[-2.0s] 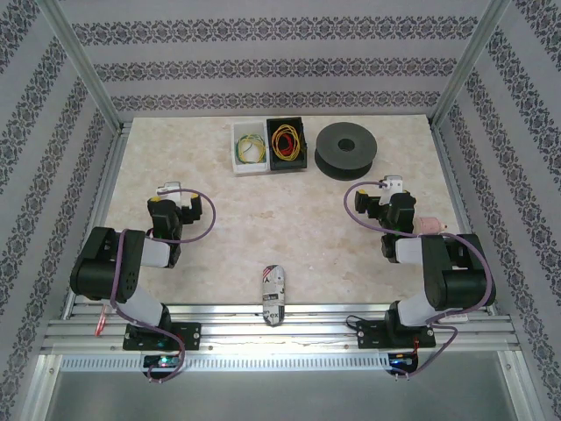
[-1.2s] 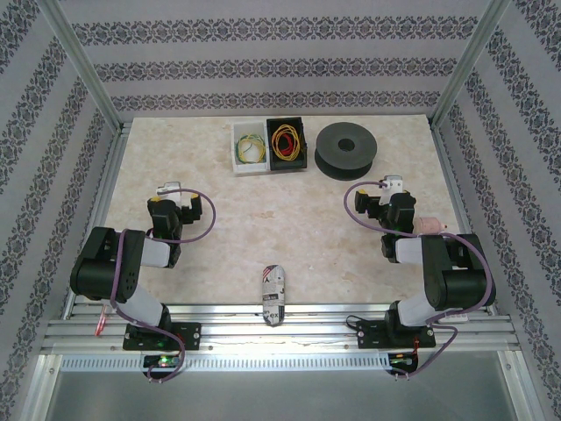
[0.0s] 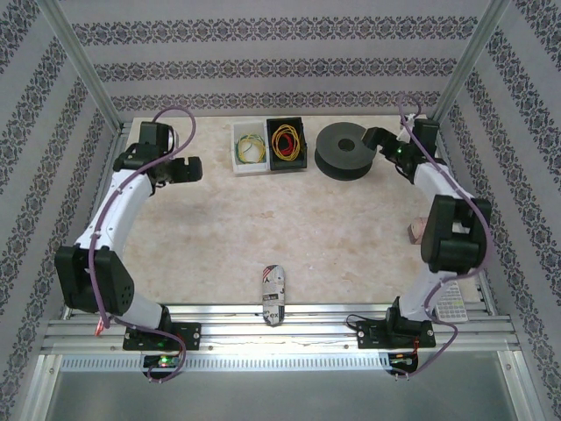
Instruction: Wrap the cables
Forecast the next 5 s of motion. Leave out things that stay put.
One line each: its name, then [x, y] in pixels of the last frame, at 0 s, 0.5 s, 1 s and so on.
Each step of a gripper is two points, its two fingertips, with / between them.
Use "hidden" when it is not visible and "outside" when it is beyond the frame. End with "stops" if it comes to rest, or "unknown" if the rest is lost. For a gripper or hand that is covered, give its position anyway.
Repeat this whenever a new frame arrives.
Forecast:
dark grey spool: [345, 151] [345, 151] [345, 151] [344, 150] [359, 149] [324, 172] [303, 191] [281, 210] [280, 217] stops
robot's left gripper: [162, 173]/[194, 171] [165, 188]/[197, 186] [165, 189]/[197, 187] [165, 189]/[197, 187] [164, 194]/[196, 193] [169, 198]/[200, 196] [171, 201]/[202, 199] [172, 202]/[203, 201] [172, 203]/[204, 203] [173, 204]/[204, 203] [175, 198]/[206, 198]
robot's right gripper: [368, 136]/[388, 148] [365, 142]/[376, 158] [365, 145]/[371, 156] [366, 143]/[368, 146] [375, 135]/[376, 136] [337, 159]/[337, 159] [306, 191]/[307, 191] [299, 197]/[299, 197] [303, 209]/[313, 212] [300, 163]/[327, 159] [278, 130]/[301, 122]

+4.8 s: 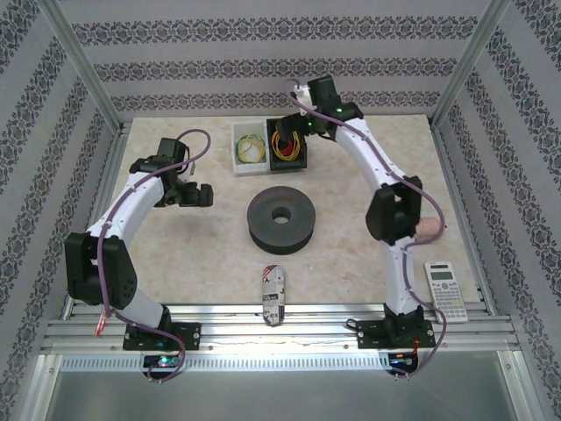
yellow cable: [286, 143] [286, 143] [286, 143] [286, 143] [286, 143] [286, 143] [285, 144] [285, 144] [285, 144] [283, 146] [278, 154]
black bin: [287, 145] [287, 145] [287, 145] [287, 145] [287, 145] [287, 145] [286, 146] [286, 146] [286, 146] [284, 147] [278, 155]
red cable coil: [284, 144] [284, 144] [284, 144] [284, 144] [284, 144] [284, 144] [283, 145] [283, 145] [283, 145] [281, 146] [276, 153]
robot's right gripper: [283, 130]/[309, 122] [275, 136]/[296, 129] [277, 129]/[294, 124] [277, 130]/[293, 125] [277, 137]/[294, 132] [276, 139]/[293, 133] [272, 142]/[289, 136] [274, 137]/[291, 130] [274, 139]/[291, 132] [270, 144]/[286, 136] [263, 158]/[279, 150]

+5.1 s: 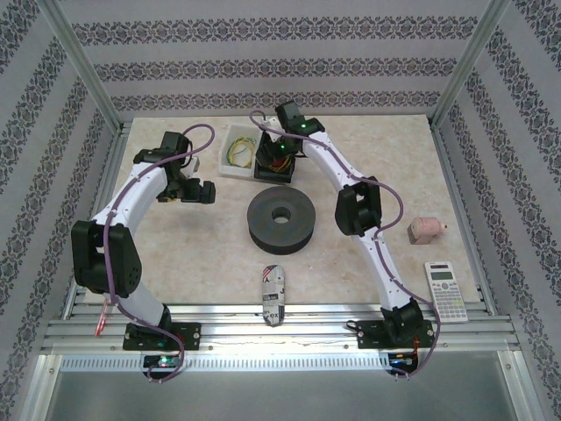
yellow cable: [277, 156] [278, 155] [277, 155] [277, 155] [278, 154] [280, 151] [282, 147] [287, 142] [281, 134] [281, 151] [284, 189]
black bin: [276, 156] [276, 156] [276, 156] [276, 156] [277, 156] [279, 155] [281, 154] [288, 152] stops
robot's left gripper: [178, 199]/[208, 200] [177, 201]/[208, 203] [177, 201]/[208, 203] [177, 201]/[208, 203] [177, 201]/[208, 203] [177, 201]/[208, 203] [176, 199]/[207, 201] [175, 200]/[206, 202] [175, 199]/[206, 200] [188, 173]/[218, 174] [226, 188]/[246, 194]
robot's right gripper: [263, 158]/[279, 150] [269, 135]/[285, 127] [272, 146]/[289, 138] [270, 147]/[285, 140] [270, 148]/[282, 143] [278, 146]/[281, 145] [288, 135]/[288, 135] [294, 132]/[294, 132] [286, 112]/[286, 112] [286, 138]/[286, 138] [292, 174]/[292, 173]

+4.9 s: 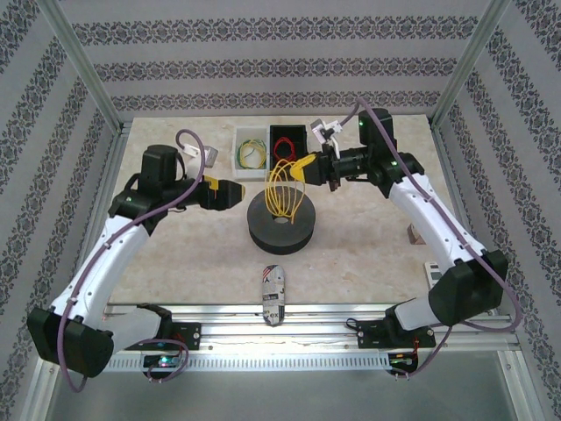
yellow cable: [285, 189] [282, 186] [278, 181] [274, 176] [274, 168] [269, 172] [267, 175] stops
robot's left gripper: [222, 184]/[244, 190] [243, 186]/[256, 193] [248, 184]/[259, 190] [249, 186]/[260, 191] [244, 188]/[256, 194] [245, 188]/[257, 194] [246, 189]/[255, 193] [245, 188]/[255, 193] [244, 187]/[253, 193] stops
robot's right gripper: [291, 174]/[291, 173] [288, 171]/[288, 170] [283, 163]/[283, 163] [279, 162]/[279, 162] [283, 152]/[283, 151] [276, 157]/[276, 157] [273, 161]/[273, 161] stops

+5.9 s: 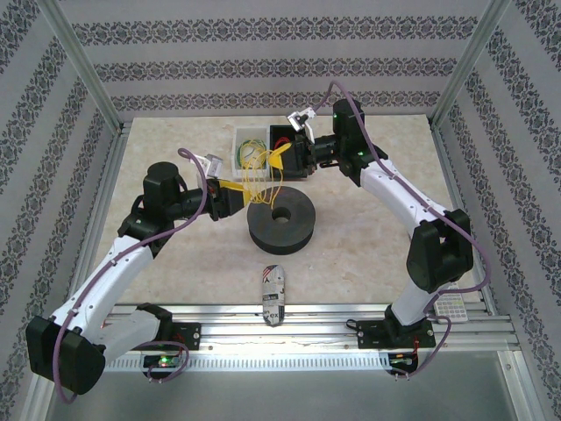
yellow cable: [262, 177] [261, 180] [252, 155] [238, 112] [225, 97] [212, 101] [215, 108] [268, 146] [300, 157] [306, 170] [307, 185]
robot's left gripper: [243, 189]/[250, 194] [246, 187]/[251, 192] [241, 188]/[241, 188] [135, 129]/[135, 129] [13, 98]/[13, 98] [2, 83]/[2, 83] [10, 86]/[10, 86] [129, 120]/[129, 120] [205, 145]/[205, 145] [219, 149]/[219, 149] [201, 144]/[201, 144]
robot's right gripper: [269, 162]/[269, 162] [266, 165]/[266, 165] [278, 153]/[278, 153] [383, 90]/[383, 90] [418, 105]/[418, 105] [423, 131]/[424, 131] [421, 142]/[422, 143] [411, 132]/[411, 132] [407, 132]/[408, 132] [402, 133]/[412, 136] [372, 124]/[394, 126]

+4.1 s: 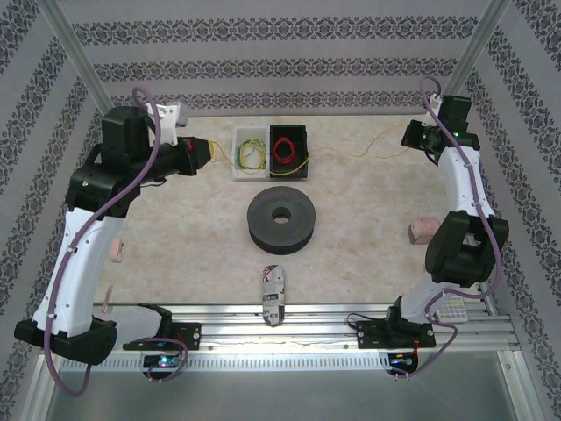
yellow cable: [306, 158] [306, 173] [307, 188] [309, 189] [312, 189] [315, 181] [310, 173] [315, 173] [319, 174] [330, 176] [330, 176]
robot's left gripper: [211, 147]/[212, 147] [215, 148]/[215, 148] [194, 143]/[194, 143] [176, 140]/[176, 140] [185, 145]/[186, 145] [187, 149]/[187, 149] [174, 153]/[177, 153] [160, 172]/[183, 174] [180, 206]/[210, 205] [217, 235]/[242, 233] [241, 225]/[258, 221]
robot's right gripper: [408, 133]/[409, 133] [395, 131]/[410, 135] [364, 125]/[386, 126] [285, 155]/[300, 139] [211, 184]/[219, 163] [204, 152]/[205, 151] [194, 137]/[194, 136] [201, 133]/[202, 132] [207, 146]/[207, 145] [220, 142]/[220, 142] [219, 143]/[220, 143]

